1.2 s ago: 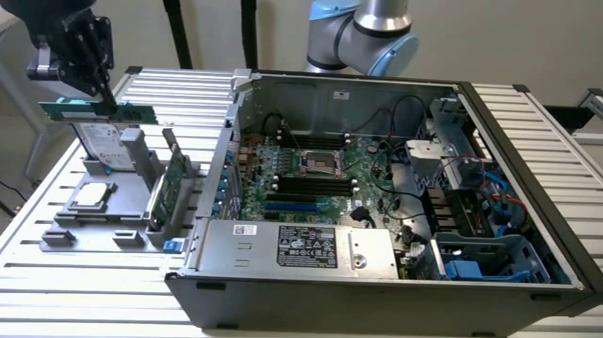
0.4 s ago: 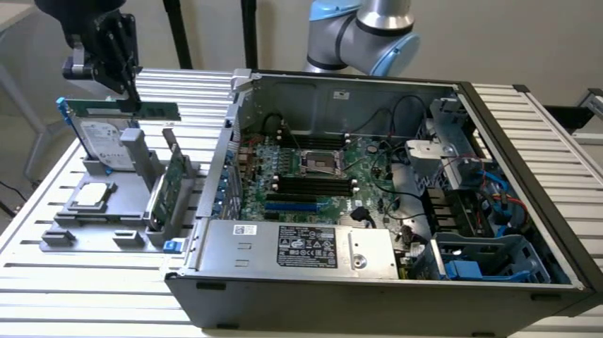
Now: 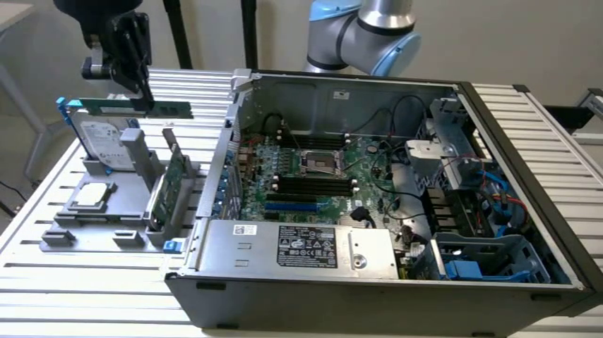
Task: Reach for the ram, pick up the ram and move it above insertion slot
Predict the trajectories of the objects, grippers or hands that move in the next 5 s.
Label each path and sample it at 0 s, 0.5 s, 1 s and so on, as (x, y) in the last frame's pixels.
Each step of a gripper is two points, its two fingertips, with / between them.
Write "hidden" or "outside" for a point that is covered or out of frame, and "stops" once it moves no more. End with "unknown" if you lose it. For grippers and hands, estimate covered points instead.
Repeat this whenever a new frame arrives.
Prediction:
green RAM stick: (136, 109) (153, 107) (169, 105) (185, 103) (203, 102) (221, 101) (235, 99) (250, 97) (265, 95) (277, 95) (289, 96)
gripper: (165, 108)/(165, 109) (182, 106)/(182, 108) (199, 105)/(198, 107) (215, 104)/(215, 106) (233, 103)/(233, 105) (251, 102)/(251, 104) (267, 101)/(267, 103) (281, 99)/(281, 101) (292, 96)/(292, 98) (302, 94)/(302, 96) (314, 94)/(315, 96)

